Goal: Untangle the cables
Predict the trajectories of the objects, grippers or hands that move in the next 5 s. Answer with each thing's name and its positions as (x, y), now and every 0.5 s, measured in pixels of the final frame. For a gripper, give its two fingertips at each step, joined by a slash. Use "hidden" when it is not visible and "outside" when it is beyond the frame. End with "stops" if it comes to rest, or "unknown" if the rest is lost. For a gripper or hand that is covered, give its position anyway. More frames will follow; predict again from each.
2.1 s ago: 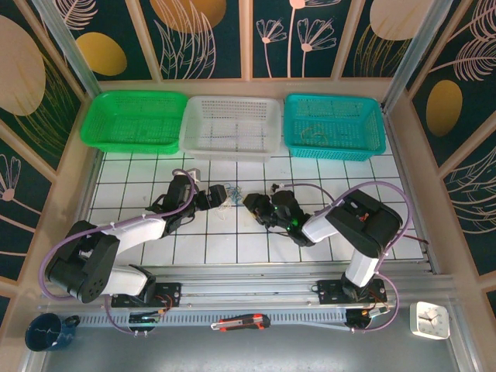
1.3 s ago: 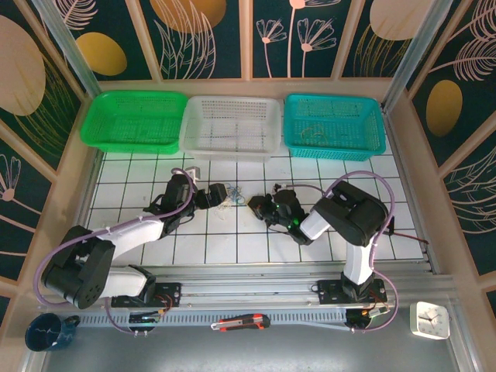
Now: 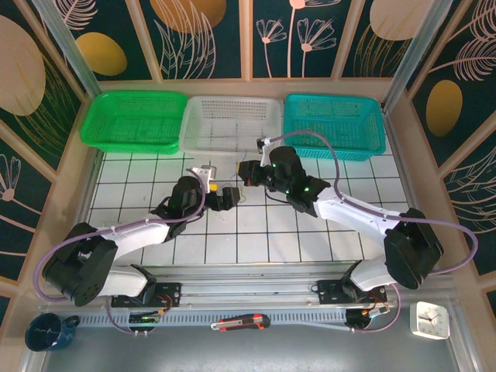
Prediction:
blue cable: (233, 180) (233, 178) (232, 160) (246, 140) (243, 154) (231, 163) (230, 160) (238, 137) (257, 106) (266, 91) (261, 101)
blue cable: (233, 195) (233, 194) (229, 191) (250, 168) (245, 188) (234, 196) (233, 196) (232, 198) (232, 200) (233, 203) (235, 206)
yellow cable: (227, 201) (227, 201) (228, 197) (251, 175) (245, 191) (234, 198) (233, 199) (232, 200) (231, 202) (231, 204) (230, 207)
yellow cable: (229, 200) (229, 200) (229, 197) (252, 177) (246, 191) (236, 197) (235, 198) (234, 200) (234, 202) (233, 205) (234, 208)
white cable: (228, 205) (228, 205) (230, 201) (253, 176) (246, 192) (236, 199) (235, 199) (234, 199) (234, 200) (233, 201) (233, 204)
robot's left gripper: (217, 186)/(238, 189) (222, 187)/(241, 190) (224, 193)/(237, 195) (222, 197)/(236, 199) (217, 183)/(235, 187) (226, 181)/(243, 188) (230, 187)/(238, 190) (231, 193)/(236, 194) (230, 197)/(234, 199) (229, 200)/(234, 202) (224, 193)/(238, 197)
robot's right gripper: (238, 167)/(239, 167) (237, 162)/(237, 162) (235, 136)/(235, 136) (248, 105)/(248, 105) (247, 125)/(247, 125) (229, 146)/(230, 146) (226, 143)/(227, 143) (241, 101)/(241, 101) (276, 49)/(276, 49) (293, 23)/(293, 23) (280, 25)/(280, 25)

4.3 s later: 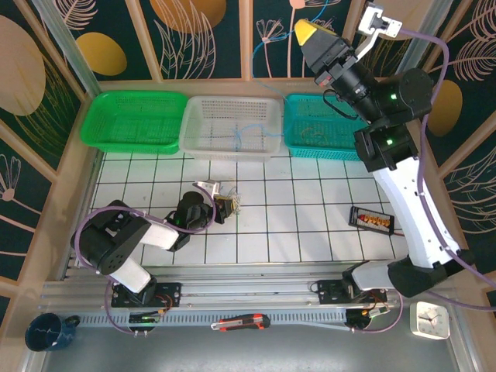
blue cable: (268, 87) (263, 97) (258, 107) (251, 125) (247, 136) stops
blue cable: (233, 202) (234, 205) (236, 208) (236, 208) (236, 208) (236, 208) (238, 209) (244, 212) stops
yellow cable: (231, 203) (231, 206) (230, 209) (230, 209) (229, 209) (229, 209) (230, 210) (233, 214) stops
yellow cable: (233, 204) (234, 207) (234, 209) (234, 209) (234, 209) (234, 209) (235, 210) (241, 216) stops
white cable: (233, 200) (233, 203) (233, 205) (233, 205) (233, 205) (233, 205) (235, 206) (246, 212) stops
robot's left gripper: (230, 200)/(233, 201) (226, 197)/(236, 200) (220, 190)/(238, 194) (215, 187)/(235, 190) (212, 186)/(232, 187) (204, 192)/(226, 189) (214, 201)/(237, 200) (227, 202)/(251, 205) (201, 182)/(224, 178) (211, 195)/(225, 192) (208, 198)/(225, 195)
robot's right gripper: (298, 25)/(298, 25) (283, 26)/(283, 27) (266, 42)/(266, 42) (243, 96)/(254, 100) (251, 107)/(262, 109) (245, 173)/(254, 172) (259, 171)/(268, 171) (262, 171)/(271, 170) (262, 175)/(271, 174) (245, 190)/(252, 189) (230, 207)/(235, 205)

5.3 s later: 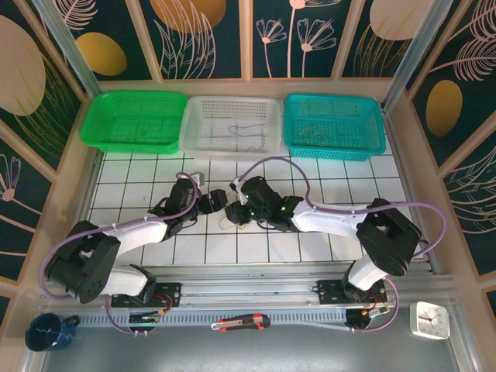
blue cable: (243, 211) (246, 208) (254, 202) stops
yellow cable: (233, 214) (236, 213) (245, 203) (244, 203) (244, 202) (244, 202) (244, 201) (245, 197) (244, 188) (241, 180) (240, 177)
yellow cable: (242, 216) (244, 215) (250, 211) stops
white cable: (247, 212) (250, 209) (257, 205) stops
robot's left gripper: (208, 199)/(224, 195) (209, 203)/(222, 200) (224, 207)/(237, 207) (226, 204)/(237, 205) (228, 202)/(237, 203) (231, 203)/(238, 205) (232, 203)/(234, 204) (235, 205)/(235, 205) (240, 194)/(240, 194) (236, 190)/(236, 190) (235, 185)/(235, 185)
robot's right gripper: (227, 211)/(233, 209) (251, 207)/(254, 206) (260, 196)/(263, 195) (257, 193)/(261, 192) (254, 198)/(257, 197) (254, 198)/(257, 198) (255, 200)/(258, 200) (255, 200)/(258, 200) (256, 202)/(260, 202) (259, 188)/(262, 188) (249, 181)/(261, 181)

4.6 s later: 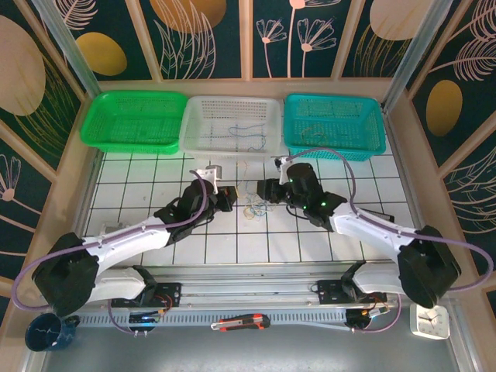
yellow cable: (240, 179) (240, 177) (240, 175) (270, 157) (321, 128) (326, 127) (322, 131) stops
robot's left gripper: (235, 189)/(235, 189) (235, 184)/(235, 184) (236, 183)/(236, 183) (227, 185)/(246, 181) (224, 187)/(246, 184) (224, 188)/(245, 184) (224, 191)/(246, 187) (218, 189)/(241, 187) (210, 184)/(233, 181) (206, 189)/(229, 186) (203, 193)/(226, 189)
robot's right gripper: (258, 185)/(265, 184) (246, 184)/(257, 182) (244, 187)/(248, 187) (267, 163)/(267, 163) (326, 116)/(327, 116) (332, 111)/(338, 115) (311, 124)/(319, 128) (272, 173)/(279, 175) (247, 203)/(252, 203) (242, 182)/(252, 182) (249, 182)/(261, 183)

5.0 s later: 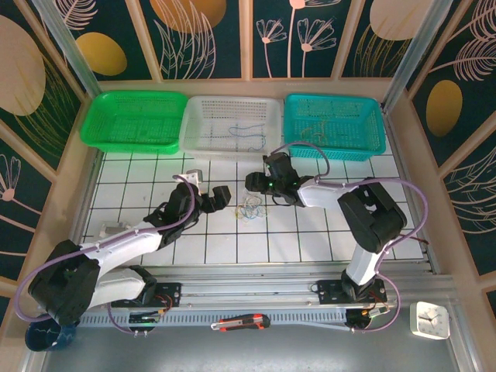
blue cable: (251, 206) (251, 206) (251, 206) (251, 200) (251, 196) (247, 190) (237, 172) (232, 150) (238, 139) (243, 127) (246, 123)
yellow cable: (244, 211) (244, 211) (244, 211) (244, 210) (245, 210) (245, 207) (244, 203) (240, 201) (237, 200) (234, 199) (232, 198)
white cable: (253, 207) (253, 207) (253, 207) (253, 206) (253, 205) (252, 205) (249, 203) (248, 203) (245, 202) (241, 201) (239, 201)
robot's left gripper: (203, 193)/(226, 189) (203, 192)/(226, 189) (204, 191)/(226, 187) (205, 192)/(228, 188) (221, 190)/(240, 191) (230, 189)/(248, 193) (235, 192)/(245, 194) (232, 200)/(239, 201) (229, 206)/(235, 207) (222, 200)/(238, 202) (213, 196)/(233, 197)
robot's right gripper: (249, 182)/(261, 183) (246, 182)/(257, 183) (250, 180)/(250, 180) (249, 167)/(249, 167) (245, 164)/(245, 164) (237, 160)/(237, 160) (231, 138)/(231, 138) (233, 108)/(233, 108) (242, 79)/(242, 79) (245, 73)/(246, 73) (242, 74)/(243, 74)

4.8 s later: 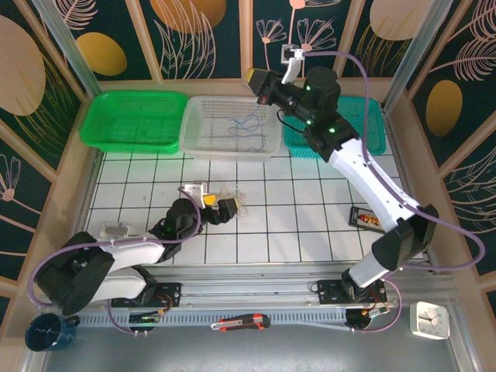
blue cable: (246, 120) (245, 127) (243, 133) (241, 136) stops
robot's left gripper: (216, 197)/(235, 199) (212, 196)/(232, 197) (209, 195)/(229, 194) (209, 190)/(230, 188) (209, 189)/(230, 187) (209, 189)/(230, 187) (207, 187)/(228, 185) (203, 187)/(224, 185) (196, 190)/(217, 187) (201, 197)/(224, 193) (200, 198)/(223, 193)
robot's right gripper: (248, 72)/(248, 72) (243, 73)/(244, 73) (234, 81)/(234, 81) (231, 95)/(231, 95) (232, 104)/(232, 104) (228, 106)/(237, 106) (229, 109)/(239, 108) (230, 119)/(240, 118) (239, 168)/(249, 166) (239, 185)/(249, 184) (243, 197)/(243, 197)

